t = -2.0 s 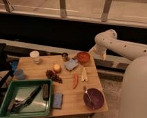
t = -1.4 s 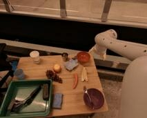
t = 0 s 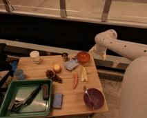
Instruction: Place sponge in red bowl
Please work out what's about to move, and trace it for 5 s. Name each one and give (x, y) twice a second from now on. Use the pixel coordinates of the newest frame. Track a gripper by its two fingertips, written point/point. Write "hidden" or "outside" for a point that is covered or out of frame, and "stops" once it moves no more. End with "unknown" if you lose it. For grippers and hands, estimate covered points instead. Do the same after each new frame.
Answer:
robot's right gripper: (91, 53)/(105, 59) (91, 53)/(105, 59) (85, 60)/(99, 64) (78, 69)/(93, 71) (76, 74)/(92, 75) (73, 77)/(88, 77) (66, 85)/(81, 83) (62, 91)/(76, 86) (61, 93)/(75, 87) (58, 95)/(72, 90) (57, 97)/(70, 93)

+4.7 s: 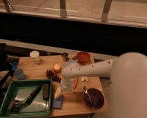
blue sponge: (57, 101) (57, 101) (57, 102) (59, 100) (65, 93) (72, 82) (76, 72) (77, 67) (78, 61) (79, 55) (81, 50)
robot's right gripper: (57, 97)/(71, 92) (59, 97)/(69, 93) (62, 96)/(65, 95) (62, 95)/(63, 95) (69, 88)/(70, 88) (79, 77)/(80, 77) (82, 69)/(83, 69) (83, 68)/(84, 68) (84, 57)/(85, 57) (85, 49)/(86, 49) (86, 48)/(87, 48)

